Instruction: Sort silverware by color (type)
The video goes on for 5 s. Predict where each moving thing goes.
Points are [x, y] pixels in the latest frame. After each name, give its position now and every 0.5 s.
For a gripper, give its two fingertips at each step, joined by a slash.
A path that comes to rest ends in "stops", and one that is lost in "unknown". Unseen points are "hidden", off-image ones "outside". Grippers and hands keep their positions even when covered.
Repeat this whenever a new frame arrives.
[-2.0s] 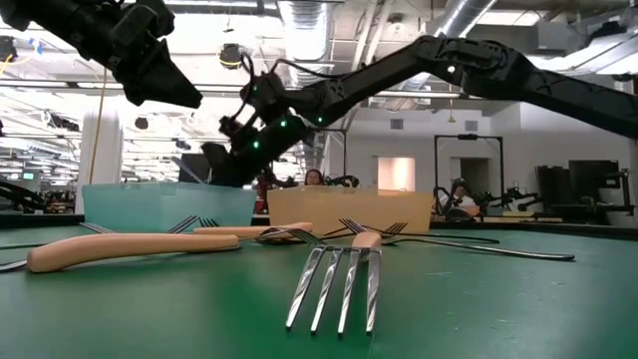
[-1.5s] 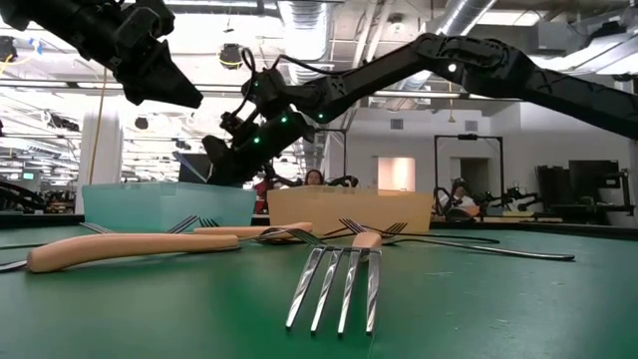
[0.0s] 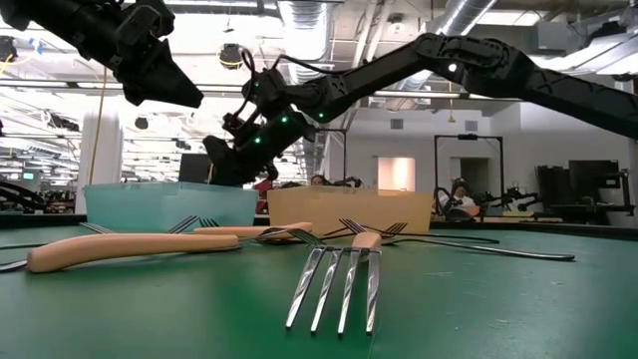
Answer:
all-metal silver fork: [267, 233] [267, 233] [267, 233] [267, 233] [267, 233] [262, 233] [251, 233] [242, 216] [248, 133] [254, 50] [271, 56]
all-metal silver fork: [354, 236] [354, 236] [354, 236] [354, 236] [354, 236] [362, 236] [384, 235] [401, 234] stops
robot's left gripper: [199, 104]/[201, 99] [199, 104]/[201, 98] [205, 108]/[206, 104] [238, 147]/[230, 146] [249, 202]/[234, 207] [243, 240]/[227, 244] [234, 243]/[233, 243] [250, 229]/[250, 229] [281, 120]/[281, 120] [272, 13]/[272, 13] [285, 33]/[285, 33]
robot's right gripper: [211, 184]/[214, 185] [221, 155]/[224, 156] [310, 66]/[311, 67] [366, 5]/[367, 9] [376, 20]/[376, 23] [377, 20]/[377, 23] [377, 20]/[377, 23] [380, 12]/[380, 16] outside outside [365, 54]/[366, 57]

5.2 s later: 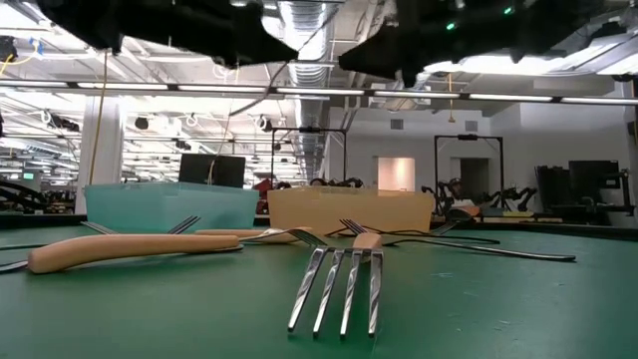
all-metal silver fork: [280, 69] [285, 89] [285, 89] [285, 89] [286, 92] [287, 95] [288, 99] [308, 113] [333, 156] [339, 175] [338, 184]
robot's left gripper: [291, 55]/[291, 55] [295, 76]/[295, 76] [294, 75]/[294, 75] [295, 74]/[295, 74] [296, 76]/[296, 76] [295, 79]/[295, 79] [296, 85]/[297, 86] [287, 71]/[293, 75] [262, 23]/[268, 25] [253, 24]/[258, 23] [253, 31]/[258, 31]
robot's right gripper: [337, 61]/[338, 64] [316, 65]/[318, 69] [313, 61]/[321, 75] [313, 53]/[321, 67] [317, 52]/[325, 67] [320, 63]/[323, 67] [322, 68]/[322, 68] [333, 90]/[333, 90] [354, 132]/[354, 132] [354, 158]/[354, 158] [352, 176]/[353, 177]

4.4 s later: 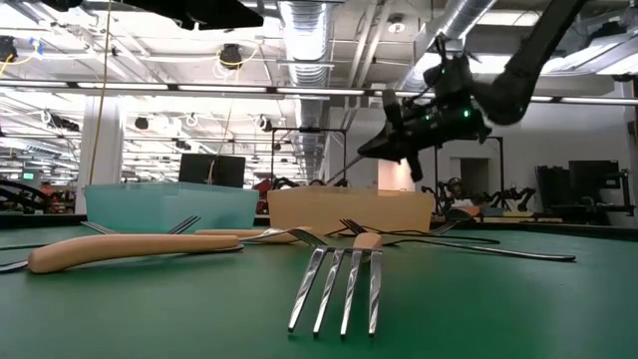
all-metal silver fork: [339, 174] [338, 183] [337, 192] hidden hidden hidden hidden hidden hidden hidden hidden
robot's left gripper: [253, 23]/[258, 23] [253, 29]/[258, 29] [253, 35]/[258, 35] [253, 36]/[258, 36] [252, 43]/[257, 43] [252, 43]/[257, 44] [256, 50]/[259, 48] [208, 122]/[202, 116] [90, 122]/[65, 102] [64, 80]/[32, 54] [190, 103]/[181, 94]
robot's right gripper: [357, 152]/[357, 152] [352, 176]/[353, 176] [353, 179]/[354, 182] [345, 169]/[348, 174] [343, 185]/[348, 189] [349, 185]/[355, 186] [383, 129]/[385, 130] [434, 96]/[435, 101] [484, 92]/[481, 98] [532, 103]/[524, 112] [510, 102]/[504, 112]

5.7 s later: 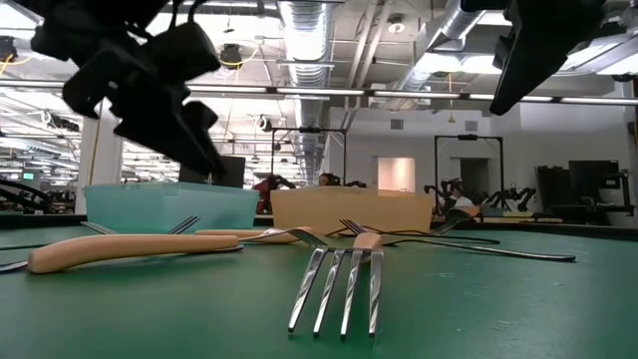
fork with tan wooden handle: [211, 235] [211, 235] [211, 235] hidden hidden [189, 2] [191, 3] [210, 9] [253, 18] [278, 25] [279, 27]
robot's left gripper: [222, 168]/[209, 166] [204, 240]/[187, 245] [196, 250]/[195, 250] [233, 172]/[232, 172] outside outside outside outside [260, 5]/[259, 3] [279, 0]/outside [281, 6]/[280, 4]
robot's right gripper: [500, 103]/[496, 112] [499, 103]/[494, 112] [491, 99]/[487, 108] [453, 87]/[452, 94] [360, 10]/[362, 18] outside/[301, 9] outside/[290, 16] outside outside outside outside

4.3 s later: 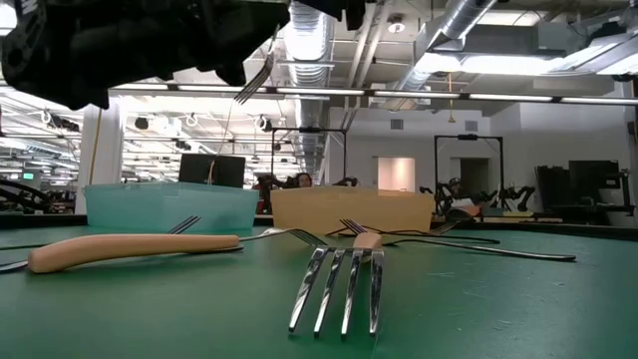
robot's left gripper: [280, 11]/[280, 9] [281, 4]/[280, 2] [284, 17]/[282, 11] [284, 58]/[281, 42] [263, 82]/[260, 70] [260, 92]/[258, 80] [259, 97]/[258, 86] [258, 99]/[259, 89] [258, 99]/[259, 90] stops
robot's right gripper: outside outside outside outside/[279, 2] [301, 56]/[303, 60] [398, 14]/[395, 15] outside outside outside outside outside

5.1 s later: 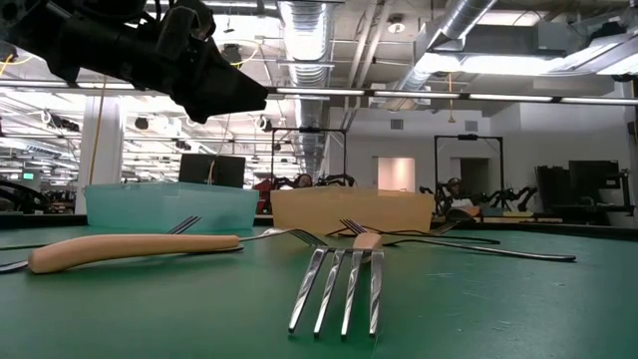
robot's left gripper: [262, 102]/[263, 92] [261, 102]/[263, 92] [261, 102]/[263, 92] [261, 102]/[263, 92] [262, 101]/[262, 90] [262, 101]/[262, 91] [262, 101]/[262, 90] [262, 99]/[261, 87] [241, 136]/[239, 124] [153, 123]/[150, 102] [57, 167]/[22, 150]
robot's right gripper: outside outside outside outside outside outside outside outside [613, 55]/[615, 90] [564, 73]/[563, 102] [546, 81]/[544, 106]

